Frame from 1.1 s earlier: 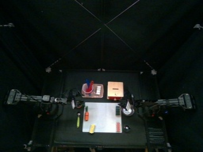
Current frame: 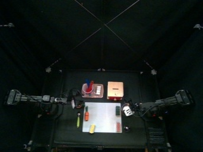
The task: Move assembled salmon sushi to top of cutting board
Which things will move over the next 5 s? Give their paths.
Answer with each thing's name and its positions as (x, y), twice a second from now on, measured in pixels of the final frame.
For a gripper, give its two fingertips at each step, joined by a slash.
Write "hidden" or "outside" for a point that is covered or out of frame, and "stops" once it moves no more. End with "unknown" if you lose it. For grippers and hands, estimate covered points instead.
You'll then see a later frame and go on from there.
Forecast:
salmon sushi: (118, 127) (118, 127) (118, 127) (118, 127) (118, 127) (118, 127) (118, 126) (117, 120) (114, 111) (112, 107) (110, 107)
robot's left gripper: (84, 95)/(85, 102) (84, 95)/(85, 102) (83, 95)/(85, 102) (83, 95)/(85, 102) (83, 95)/(85, 102) (83, 95)/(84, 102) (83, 95)/(84, 102) (83, 95)/(84, 102) (83, 94)/(84, 100) (82, 92)/(84, 98) (82, 92)/(84, 98)
robot's right gripper: (121, 112)/(125, 108) (119, 120)/(124, 118) (115, 123)/(121, 121) (115, 127)/(121, 125) (115, 127)/(121, 126) (114, 127)/(121, 126) (114, 127)/(119, 126) (112, 122)/(117, 119) (112, 112)/(114, 107) (109, 110)/(109, 105) (108, 109)/(108, 103)

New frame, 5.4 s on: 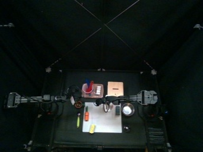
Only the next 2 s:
robot's left gripper: (81, 92)/(84, 98) (81, 91)/(84, 98) (82, 93)/(84, 99) (84, 94)/(85, 101) (86, 95)/(87, 102)
robot's right gripper: (107, 109)/(108, 103) (107, 110)/(108, 103) (105, 112)/(105, 105) (106, 113)/(106, 106) (109, 113)/(109, 105)

